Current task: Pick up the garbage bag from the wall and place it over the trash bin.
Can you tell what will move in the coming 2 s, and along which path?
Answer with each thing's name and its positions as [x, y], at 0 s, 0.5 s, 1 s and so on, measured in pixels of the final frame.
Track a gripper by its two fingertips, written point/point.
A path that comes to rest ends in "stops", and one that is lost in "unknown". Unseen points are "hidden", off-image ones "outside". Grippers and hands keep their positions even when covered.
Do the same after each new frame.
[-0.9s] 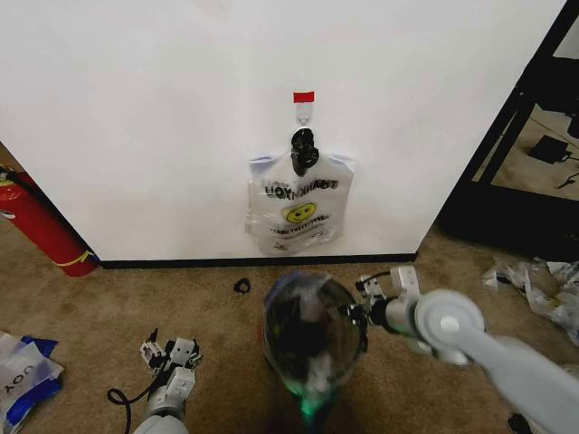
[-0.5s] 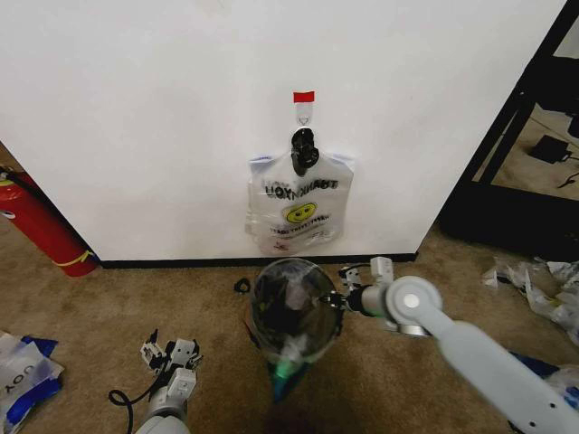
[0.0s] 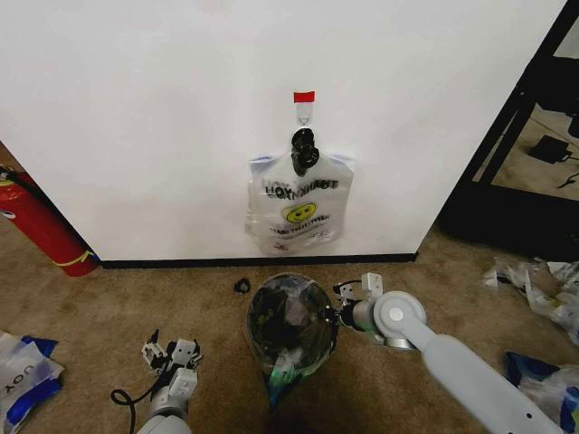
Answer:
trash bin lined with plastic bag: [290, 330] [283, 309] [278, 307] stops
robot's left gripper: [157, 332]/[192, 340] [157, 332]/[192, 340] [156, 323]/[192, 330] [172, 306]/[209, 311] [173, 304]/[211, 308]
robot's right gripper: [319, 313]/[319, 313] [329, 305]/[316, 303] [339, 304]/[312, 304] [333, 290]/[310, 292] [328, 284]/[316, 296]

